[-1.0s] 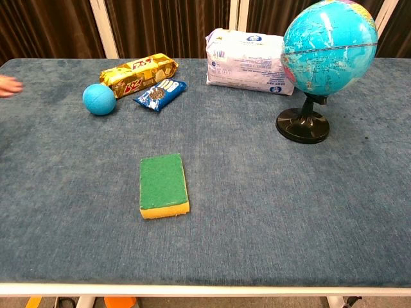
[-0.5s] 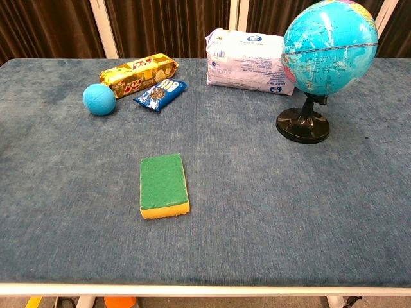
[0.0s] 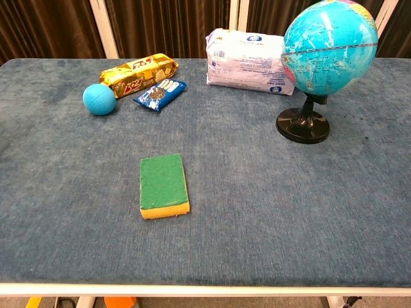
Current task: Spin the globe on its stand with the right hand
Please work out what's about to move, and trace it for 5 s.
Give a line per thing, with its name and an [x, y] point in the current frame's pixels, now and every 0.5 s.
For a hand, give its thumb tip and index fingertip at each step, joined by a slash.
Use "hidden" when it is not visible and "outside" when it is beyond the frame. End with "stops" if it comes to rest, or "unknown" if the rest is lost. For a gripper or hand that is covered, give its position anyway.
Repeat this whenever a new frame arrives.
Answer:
right robot hand: outside [360, 112]/[327, 9] [374, 108]/[345, 13] outside outside [396, 104]/[385, 0] [377, 119]/[347, 18] [386, 118]/[360, 21] outside outside [373, 117]/[345, 19]

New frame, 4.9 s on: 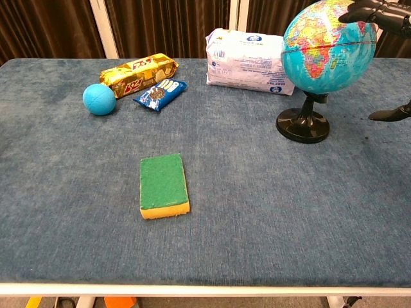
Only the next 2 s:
right robot hand: [369, 117]/[339, 19] [390, 116]/[370, 18] outside outside outside

